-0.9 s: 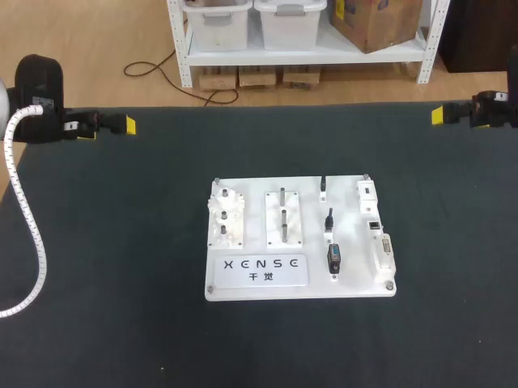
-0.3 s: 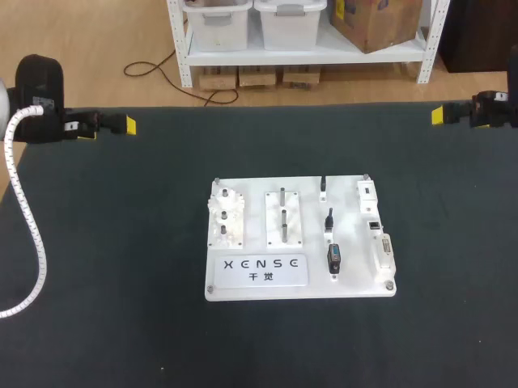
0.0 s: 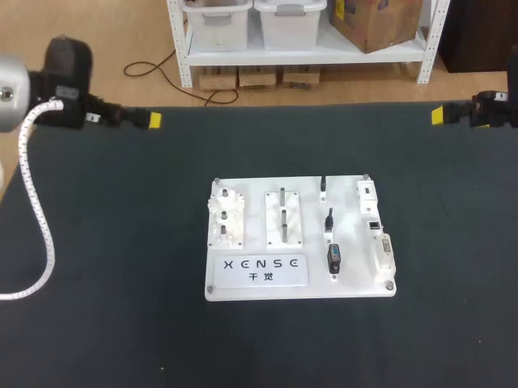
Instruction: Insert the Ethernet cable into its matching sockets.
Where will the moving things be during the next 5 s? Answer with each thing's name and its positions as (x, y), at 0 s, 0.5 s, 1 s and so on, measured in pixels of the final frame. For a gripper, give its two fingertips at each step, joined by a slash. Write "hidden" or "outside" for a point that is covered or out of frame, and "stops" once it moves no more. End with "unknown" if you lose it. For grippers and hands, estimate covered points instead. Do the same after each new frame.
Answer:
robot's left gripper: (122, 112)/(157, 121) (184, 108)/(206, 136) (220, 138)/(218, 180) (242, 164)/(229, 206) (242, 178)/(237, 220) (246, 190)/(247, 234) stops
robot's right gripper: (435, 120)/(471, 123) (435, 120)/(471, 123) (435, 120)/(471, 123) (435, 120)/(471, 122) (435, 120)/(471, 122) (435, 120)/(471, 122) (435, 120)/(471, 122) (435, 120)/(470, 123) (387, 133)/(426, 135) (338, 154)/(387, 153) (312, 187)/(365, 184)

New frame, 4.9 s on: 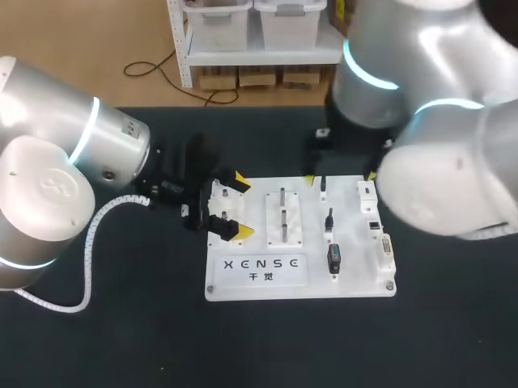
black Ethernet cable plug: (329, 221) (329, 221) (329, 221) (329, 221) (332, 221) (342, 207) (355, 196) (374, 204) (387, 213) (384, 214) (382, 215)
robot's right gripper: (315, 179)/(367, 176) (305, 210)/(358, 207) (309, 224)/(361, 222) (316, 227)/(352, 225) (329, 226)/(336, 225) (331, 214)/(339, 214) (351, 199)/(359, 199) (373, 211)/(381, 211) (383, 216)/(390, 216) (379, 217)/(386, 216) (377, 217)/(384, 216)

